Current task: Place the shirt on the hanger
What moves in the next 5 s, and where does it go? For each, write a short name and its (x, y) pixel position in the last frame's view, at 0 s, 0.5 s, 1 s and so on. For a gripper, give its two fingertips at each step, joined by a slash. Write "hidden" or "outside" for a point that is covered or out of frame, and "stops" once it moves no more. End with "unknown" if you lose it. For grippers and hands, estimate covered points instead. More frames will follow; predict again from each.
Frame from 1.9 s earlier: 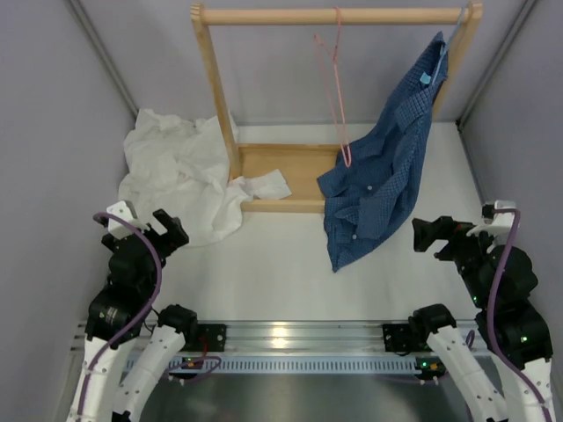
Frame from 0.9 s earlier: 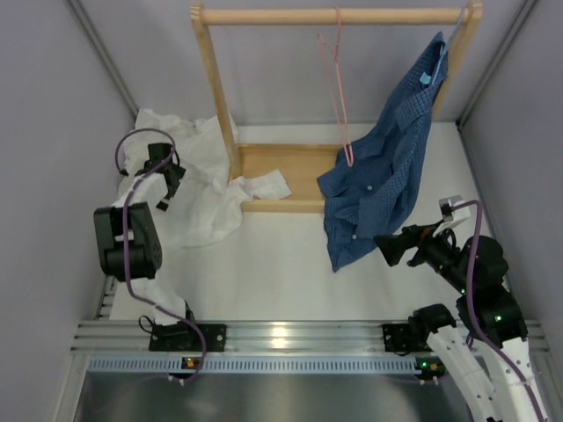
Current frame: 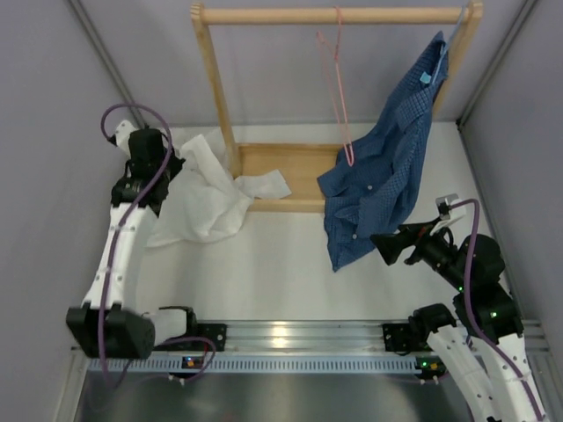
white shirt: (201, 193) (242, 253) (245, 259) (246, 262) (246, 262) (246, 262) (248, 259) (261, 237) (265, 235) (265, 227) (267, 215)
robot's left gripper: (175, 162)/(175, 162) (296, 273)/(296, 273) (265, 266)/(296, 277) (208, 258)/(238, 248) (183, 236)/(215, 221) (176, 235)/(208, 222) (197, 233)/(226, 232) (222, 225)/(245, 232) (250, 242)/(270, 246) (275, 253)/(282, 254) (201, 153)/(201, 153)
robot's right gripper: (371, 235)/(397, 226) (378, 230)/(406, 223) (354, 253)/(372, 242) (293, 312)/(301, 281) (268, 324)/(273, 304) (264, 323)/(270, 297) (252, 283)/(253, 282) (273, 186)/(274, 185) (281, 188)/(282, 187) (282, 177)/(283, 177) (288, 175)/(288, 175)

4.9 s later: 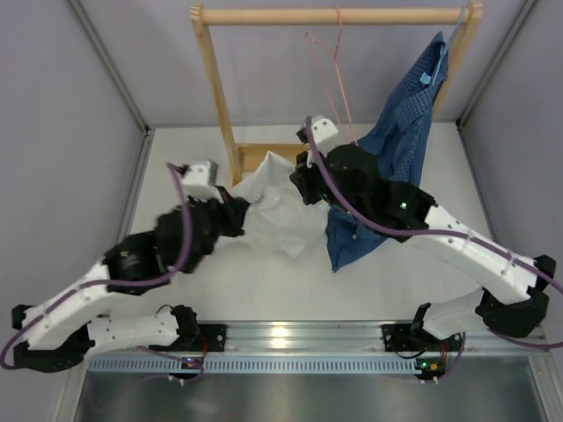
white shirt: (271, 209) (256, 232) (244, 259) (250, 279) (255, 290) (264, 286) (288, 288) (304, 291) (293, 285) (259, 252) (242, 240)
robot's left gripper: (246, 200)/(246, 200) (201, 138)/(201, 138) (191, 173)/(191, 173) (246, 231)/(246, 231) (270, 250)/(270, 250) (250, 234)/(267, 245) (226, 237)/(254, 248) (265, 257)/(281, 267) (259, 232)/(259, 232) (145, 135)/(145, 135) (220, 208)/(220, 208)
robot's right gripper: (290, 177)/(291, 177) (283, 209)/(284, 208) (291, 204)/(292, 204) (309, 243)/(317, 239) (287, 256)/(304, 234) (290, 236)/(290, 235) (345, 224)/(346, 223) (361, 235)/(361, 234) (352, 238)/(352, 237) (335, 221)/(336, 221) (316, 226)/(317, 226)

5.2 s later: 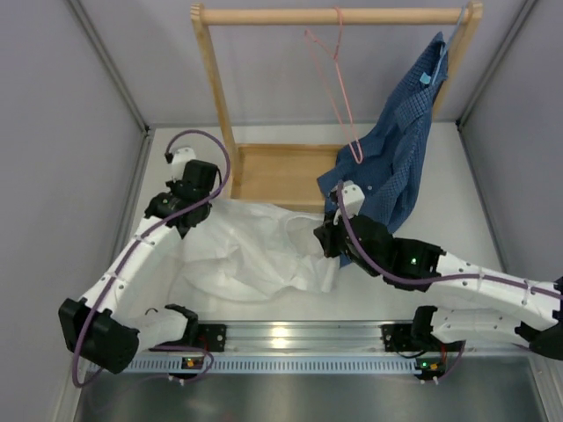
pink wire hanger: (335, 85) (333, 86) (334, 85) (334, 85) (333, 86) (335, 85) (333, 85) (331, 85) (329, 83) (336, 116) (352, 189)
robot's left gripper: (190, 201)/(190, 201) (220, 225)/(252, 222) (268, 232)/(289, 231) (282, 215)/(282, 215) (271, 226)/(271, 226) (271, 235)/(271, 235) (274, 235)/(274, 235) (274, 238)/(274, 238) (273, 233)/(273, 233) (266, 229)/(266, 229) (263, 207)/(263, 207)
robot's right gripper: (316, 230)/(316, 229) (307, 212)/(308, 212) (300, 219)/(300, 219) (298, 222)/(299, 222) (299, 220)/(316, 212) (350, 122)/(371, 116) (343, 135)/(347, 133) (346, 130)/(347, 130) (345, 123)/(346, 123) (346, 107)/(347, 107) (366, 210)/(367, 210)

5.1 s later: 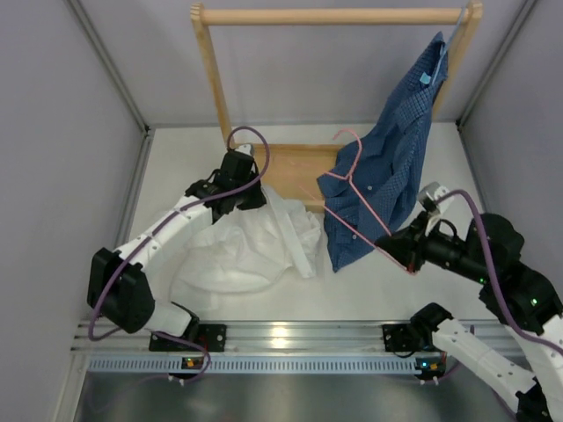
white shirt: (242, 244) (242, 241) (243, 239) (245, 242) (244, 246) (240, 245) (238, 244) (237, 242) (237, 240) (240, 247) (241, 259)
pink wire hanger: (356, 209) (344, 234) (343, 225) (331, 222) (303, 225) (273, 220) (265, 218) (262, 215) (265, 215) (272, 228) (278, 248)
robot's left gripper: (264, 201)/(264, 201) (269, 193)/(269, 193) (272, 192)/(272, 192) (286, 201)/(286, 201) (293, 224)/(293, 224) (271, 213)/(271, 213) (263, 214)/(263, 214) (262, 208)/(270, 213) (230, 167)/(261, 195) (263, 190)/(278, 232) (288, 212)/(291, 238)
robot's right gripper: (376, 239)/(376, 239) (374, 275)/(374, 274) (369, 254)/(370, 254) (355, 255)/(356, 255) (328, 249)/(329, 249) (299, 246)/(299, 245) (289, 248)/(289, 248) (283, 243)/(284, 243) (285, 243)/(286, 242) (301, 261)/(301, 261) (309, 279)/(309, 279)

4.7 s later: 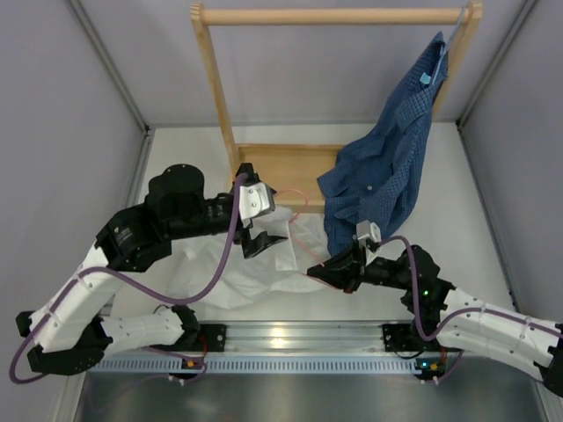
white shirt: (242, 255) (240, 262) (241, 268) (243, 272) (242, 273) (241, 273) (234, 263) (241, 257) (239, 257) (242, 254) (248, 251)
pink wire hanger: (276, 241) (279, 254) (284, 261) (289, 261) (287, 265) (283, 262) (258, 237) (257, 222) (257, 224) (249, 231) (251, 222)
robot's left gripper: (276, 195)/(286, 237) (284, 221)/(284, 258) (282, 224)/(281, 264) (289, 252)/(289, 253) (289, 256)/(288, 259) (286, 253)/(285, 256) (254, 228)/(255, 231) (253, 213)/(254, 216) (250, 216)/(252, 219) (238, 222)/(240, 225) (231, 211)/(233, 212)
robot's right gripper: (307, 271)/(307, 270) (311, 280)/(311, 279) (316, 285)/(316, 284) (318, 285)/(318, 284) (315, 287)/(315, 286) (320, 289)/(322, 260) (331, 273)/(341, 259) (307, 262)/(317, 250) (322, 232)/(322, 232) (333, 200)/(333, 199) (332, 203)/(333, 202)

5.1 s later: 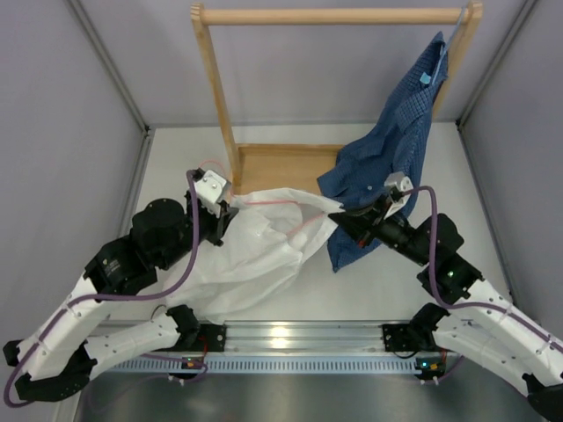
white shirt: (250, 251) (254, 255) (262, 262) (270, 278) (281, 296) (283, 283) (294, 258) (293, 257) (284, 254) stops
pink wire hanger: (252, 219) (261, 215) (276, 232) (293, 261) (297, 281) (306, 255) (318, 223) (316, 225) (309, 224) stops
robot's left gripper: (233, 207)/(236, 209) (267, 205)/(269, 206) (276, 215)/(278, 217) (304, 260)/(304, 262) (302, 271)/(301, 274) (262, 208)/(279, 242) (202, 223)/(230, 227) (250, 218)/(253, 219) (220, 213)/(220, 213) (205, 214)/(206, 213) (225, 182)/(252, 200)
robot's right gripper: (329, 212)/(330, 212) (305, 257)/(305, 257) (347, 254)/(360, 235) (307, 245)/(314, 225) (295, 249)/(295, 241) (300, 226)/(300, 225) (331, 189)/(332, 189) (330, 195)/(331, 194) (338, 198)/(339, 197) (336, 201)/(337, 200) (327, 195)/(328, 194)

